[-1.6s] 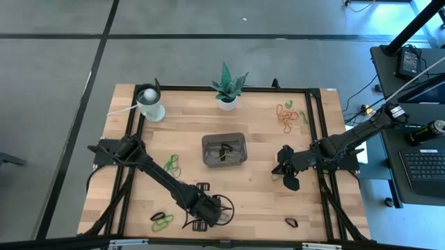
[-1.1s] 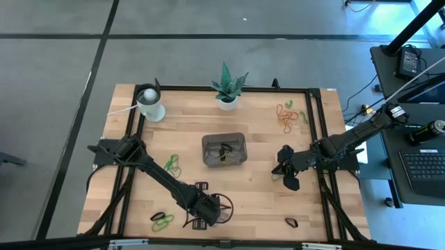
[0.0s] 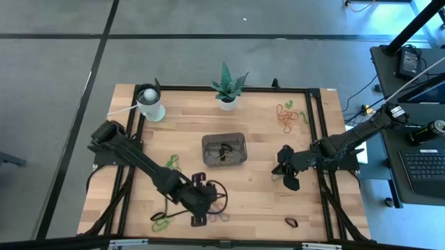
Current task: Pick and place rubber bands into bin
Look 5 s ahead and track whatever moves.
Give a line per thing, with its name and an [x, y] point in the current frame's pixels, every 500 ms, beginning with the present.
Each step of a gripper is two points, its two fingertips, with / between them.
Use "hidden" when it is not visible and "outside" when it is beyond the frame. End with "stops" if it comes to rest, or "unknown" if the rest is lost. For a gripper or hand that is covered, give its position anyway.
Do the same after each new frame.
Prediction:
robot's left gripper: [212, 202]/[212, 202] [217, 167]/[217, 167] [223, 130]/[223, 131] [227, 139]/[227, 140] [230, 151]/[230, 152] [227, 147]/[228, 150] [210, 161]/[210, 162] [187, 185]/[187, 185] [183, 192]/[183, 192] [178, 204]/[179, 205] [169, 215]/[171, 218]

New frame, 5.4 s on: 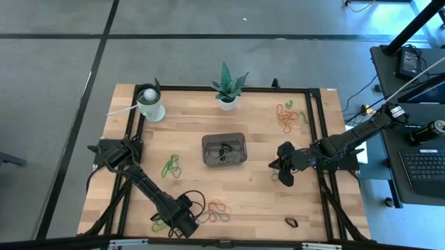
green rubber band: [162, 222] [162, 217] hidden hidden [221, 154] stops
robot's left gripper: [170, 216]/[170, 216] [174, 201]/[174, 201] [188, 169]/[188, 169] [216, 136]/[216, 136] [221, 142]/[221, 142] [220, 149]/[220, 149] [218, 149]/[218, 151] [221, 143]/[221, 146] [216, 157]/[216, 157] [199, 181]/[199, 181] [185, 167]/[185, 167]
robot's right gripper: [269, 167]/[269, 167] [269, 167]/[269, 167] [269, 167]/[269, 167] [268, 164]/[269, 164] [268, 162]/[268, 162] [268, 162]/[268, 162] [268, 162]/[268, 162] [268, 162]/[268, 162] [268, 162]/[268, 162] [268, 162]/[268, 162] [264, 141]/[264, 141]

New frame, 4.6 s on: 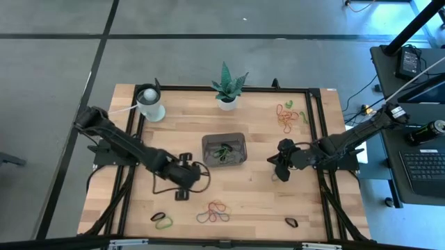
yellow rubber band: [284, 118] [284, 118] [284, 118] [284, 118] [284, 118] [284, 118] [284, 118] hidden hidden hidden [274, 124]
yellow rubber band: [284, 122] [284, 122] [284, 122] [284, 122] [284, 122] [284, 122] [284, 122] hidden hidden hidden [274, 126]
robot's left gripper: [196, 180]/[196, 180] [184, 163]/[184, 163] [187, 151]/[187, 151] [188, 146]/[188, 146] stops
robot's right gripper: [267, 161]/[268, 160] [264, 135]/[265, 135] [278, 105]/[278, 105] [285, 113]/[285, 112] [284, 118]/[287, 117] [284, 122]/[288, 120] [288, 120]/[289, 120] [292, 114]/[293, 114] [288, 114]/[288, 113] [280, 114]/[282, 114] [279, 116]/[282, 116]

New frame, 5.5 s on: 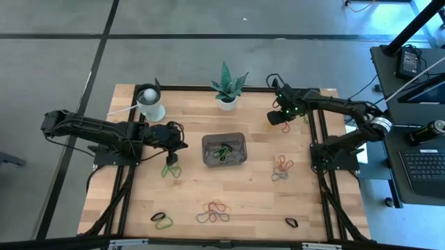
robot's right gripper: [277, 121]/[280, 120] [280, 126]/[283, 124] [282, 126]/[282, 126] [284, 120]/[284, 120] [274, 110]/[274, 110] [270, 103]/[270, 103] [279, 117]/[279, 117] [274, 131]/[274, 131] [288, 142]/[288, 142] [286, 139]/[287, 139] [276, 132]/[280, 131]

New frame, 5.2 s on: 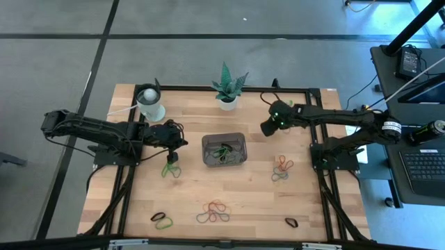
yellow rubber band: hidden hidden [273, 128] [273, 128] hidden [267, 108] [248, 126] [227, 145] hidden hidden [222, 154]
robot's left gripper: [188, 143]/[188, 143] [188, 143]/[188, 143] [188, 143]/[188, 143] [188, 143]/[188, 143] [188, 143]/[188, 143] [188, 142]/[188, 142] [191, 147]/[191, 147] [188, 151]/[188, 151] [187, 153]/[187, 154] stops
robot's right gripper: [267, 125]/[272, 122] [262, 129]/[267, 126] [264, 130]/[267, 128] [268, 126]/[268, 126] [280, 105]/[280, 105] [277, 92]/[277, 92] [244, 114]/[244, 114] [225, 137]/[225, 137] [227, 152]/[227, 152] stops

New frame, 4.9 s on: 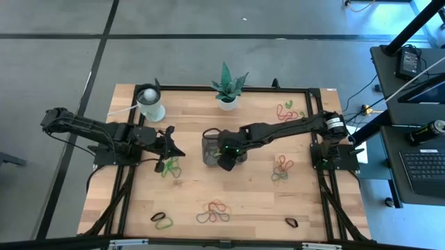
robot's left gripper: [185, 155]/[185, 155] [185, 154]/[185, 154] [189, 150]/[189, 150] [184, 152]/[184, 152] [177, 161]/[179, 162] [175, 163]/[179, 165] [176, 163]/[179, 165] [176, 165]/[176, 165] [177, 154]/[177, 154] [200, 138]/[200, 138] [227, 145]/[227, 145]
robot's right gripper: [226, 155]/[228, 153] [231, 152]/[235, 146] [254, 140]/[256, 136] [279, 146]/[281, 143] [277, 147]/[278, 145] [275, 147]/[277, 144] stops

